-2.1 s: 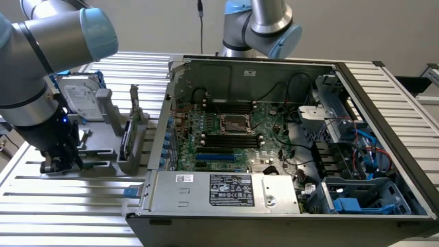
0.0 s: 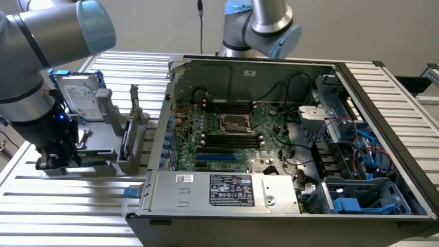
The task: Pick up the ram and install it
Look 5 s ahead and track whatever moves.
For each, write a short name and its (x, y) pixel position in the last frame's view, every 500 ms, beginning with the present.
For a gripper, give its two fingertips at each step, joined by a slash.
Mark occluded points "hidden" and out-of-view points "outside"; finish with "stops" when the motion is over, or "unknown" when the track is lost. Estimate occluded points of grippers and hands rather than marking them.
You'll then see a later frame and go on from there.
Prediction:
green RAM stick: (75, 162) (73, 158) (71, 155) (69, 152) (67, 145) (66, 138) (68, 131) (74, 122) (80, 114) (87, 106) (95, 99)
gripper: (75, 163)/(75, 165) (74, 161)/(73, 162) (71, 157)/(70, 158) (68, 152)/(67, 154) (66, 146)/(65, 147) (64, 138)/(63, 140) (66, 131)/(66, 133) (73, 123)/(72, 125) (80, 114)/(79, 116) (87, 104)/(86, 106) (96, 96)/(95, 98)

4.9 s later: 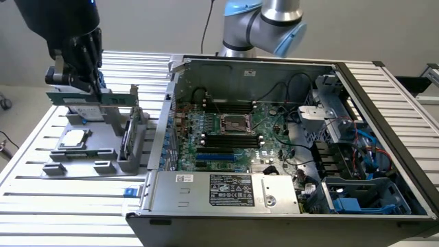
green RAM stick: (92, 99) (106, 99) (120, 98) (134, 97) (148, 97) (162, 97) (176, 97) (190, 97) (202, 97) (211, 99) (218, 101)
gripper: (94, 98)/(93, 99) (106, 94)/(105, 96) (120, 93)/(120, 95) (134, 93)/(134, 95) (149, 94)/(148, 95) (163, 94)/(162, 96) (177, 94)/(176, 96) (191, 94)/(191, 96) (202, 94)/(202, 96) (211, 96)/(211, 98) (219, 99)/(219, 100)

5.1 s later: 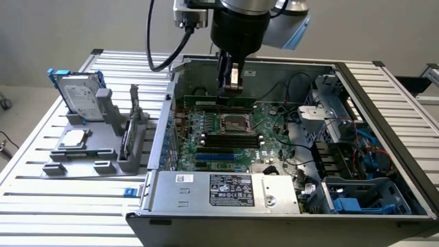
green RAM stick: (219, 102) (223, 101) (226, 100) (228, 99) (230, 97) stops
gripper: (220, 99)/(220, 101) (224, 98)/(225, 99) (229, 98)/(229, 99) (231, 96)/(232, 98) (232, 93)/(233, 95) stops

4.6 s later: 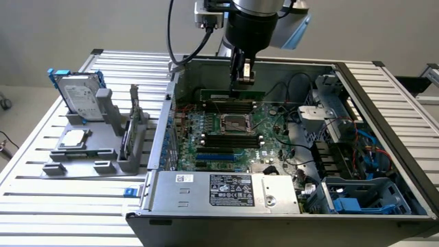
green RAM stick: (233, 95) (233, 97) (232, 100) (232, 104) (232, 107) (232, 111) (233, 114) (234, 117) (236, 121) (237, 125) (237, 128)
gripper: (233, 93)/(233, 94) (233, 93)/(233, 95) (233, 97)/(233, 98) (233, 101)/(233, 102) (233, 105)/(233, 106) (233, 108)/(233, 110) (233, 111)/(233, 113) (233, 115)/(233, 116) (236, 118)/(236, 119) (238, 121)/(238, 123) (238, 125)/(238, 126)

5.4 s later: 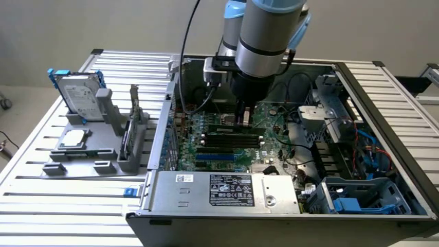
green RAM stick: (237, 130) (235, 132) (234, 134) (234, 135) (234, 136) stops
gripper: (237, 127)/(237, 128) (235, 129)/(235, 131) (235, 130)/(235, 132) (235, 131)/(235, 132) (235, 133)/(235, 135) (234, 135)/(234, 136) stops

